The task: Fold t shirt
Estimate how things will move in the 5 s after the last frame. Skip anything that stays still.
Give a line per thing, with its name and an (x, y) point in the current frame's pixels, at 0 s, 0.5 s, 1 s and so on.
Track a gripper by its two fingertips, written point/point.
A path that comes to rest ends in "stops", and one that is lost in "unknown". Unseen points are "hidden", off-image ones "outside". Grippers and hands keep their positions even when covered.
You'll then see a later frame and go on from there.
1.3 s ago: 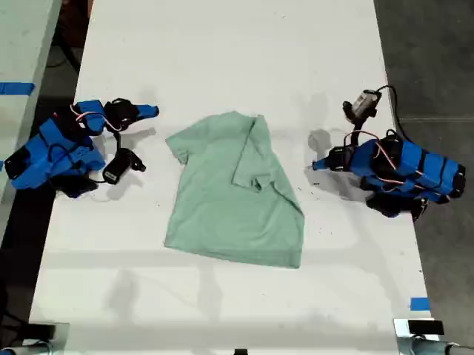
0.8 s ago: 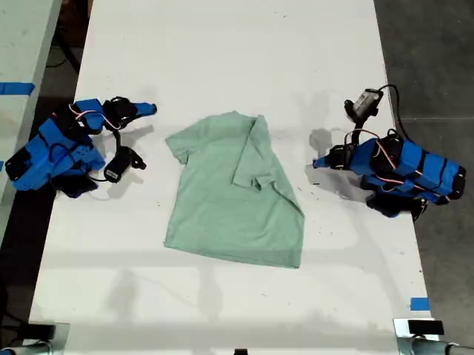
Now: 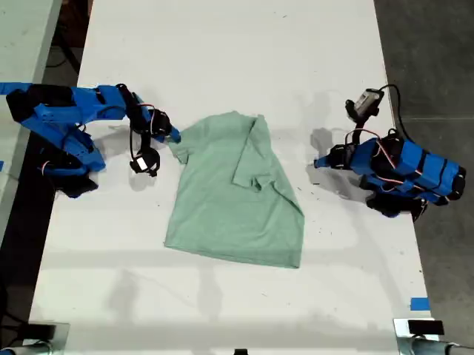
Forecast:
robot's left gripper: (176, 134)/(185, 134) (182, 137)/(183, 137) (219, 138)/(219, 138) (238, 163)/(254, 167) (214, 115)/(216, 114) (160, 110)/(160, 110) (155, 106)/(155, 106) stops

